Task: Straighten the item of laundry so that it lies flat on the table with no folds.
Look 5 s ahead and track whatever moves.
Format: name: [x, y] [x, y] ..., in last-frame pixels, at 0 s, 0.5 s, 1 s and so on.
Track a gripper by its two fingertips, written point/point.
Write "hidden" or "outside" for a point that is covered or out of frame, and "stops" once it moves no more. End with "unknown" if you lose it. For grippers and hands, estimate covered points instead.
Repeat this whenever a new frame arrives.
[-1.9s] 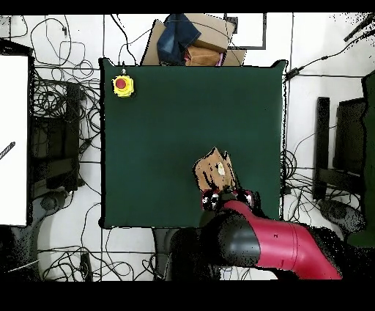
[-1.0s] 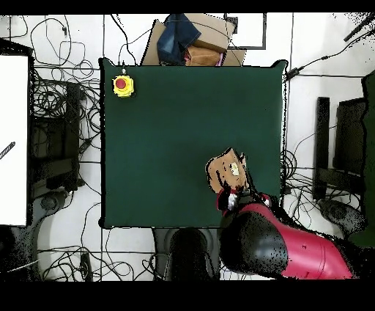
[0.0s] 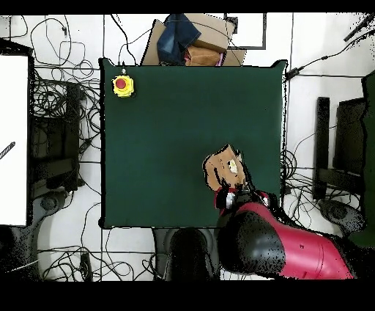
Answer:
robot gripper: [237, 187]/[242, 186] [237, 187]/[241, 185] [231, 186]/[247, 186] [232, 186]/[247, 187] [226, 174]/[241, 173] [220, 161]/[235, 159] [220, 152]/[235, 150] [219, 146]/[234, 144] [217, 144]/[232, 142] stops

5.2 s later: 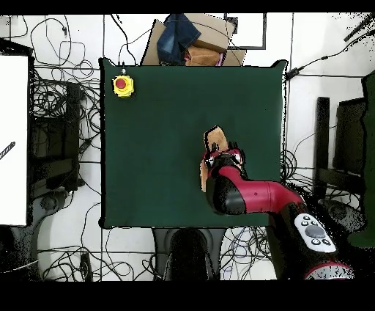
robot gripper: [216, 144]/[231, 143] [232, 144]/[247, 143] [243, 140]/[258, 139] [238, 137]/[253, 136] [224, 133]/[239, 131] [220, 133]/[234, 131] [221, 132]/[235, 130] [221, 134]/[235, 132] [223, 140]/[237, 138] [229, 149]/[243, 147] [236, 160]/[248, 158]

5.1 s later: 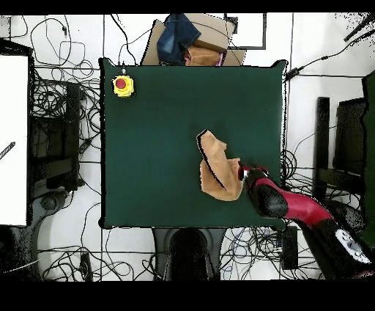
tan towel: [219, 168] [213, 172] [205, 168] stops
robot gripper: [237, 163]/[250, 160] [213, 195]/[219, 197] [187, 193]/[195, 189] [182, 186]/[191, 180] [182, 179]/[192, 172] [186, 175]/[196, 169] [192, 171]/[202, 165] [198, 166]/[208, 162] [198, 165]/[208, 160] [204, 165]/[214, 160] [214, 164]/[223, 160]

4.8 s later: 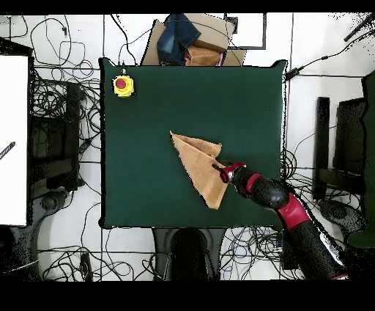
robot gripper: [213, 165]/[222, 160] [216, 164]/[225, 160] [211, 164]/[218, 162] [208, 166]/[215, 164] [211, 165]/[217, 164] [213, 167]/[218, 166] [214, 170]/[218, 170] [219, 174]/[221, 174] [222, 175]/[224, 175] stops

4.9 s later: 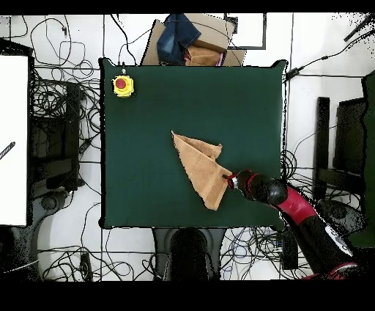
tan towel: [204, 168] [204, 168] [204, 168] [204, 168] [204, 168] [204, 168] [203, 168] [203, 168] [203, 168] [196, 170] [196, 170]
robot gripper: [223, 176]/[225, 177] [223, 176]/[225, 177] [224, 180]/[227, 181] [226, 184]/[229, 186] [227, 185]/[229, 187] [227, 185]/[229, 187] [226, 184]/[228, 187] [225, 182]/[227, 185] [207, 186]/[212, 189] [190, 194]/[195, 196] [189, 194]/[193, 197]

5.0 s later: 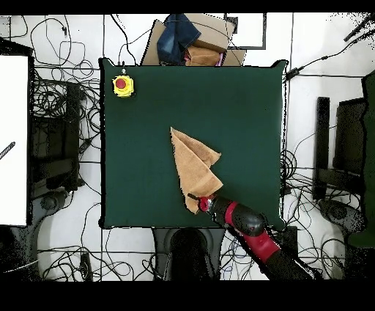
robot gripper: [189, 194]/[193, 197] [190, 188]/[195, 191] [190, 186]/[195, 189] [194, 182]/[198, 186] [200, 180]/[204, 183] [204, 178]/[208, 181] [205, 173]/[209, 176] [206, 172]/[209, 174] [212, 167]/[214, 169] [215, 165]/[217, 166] [215, 165]/[216, 167]

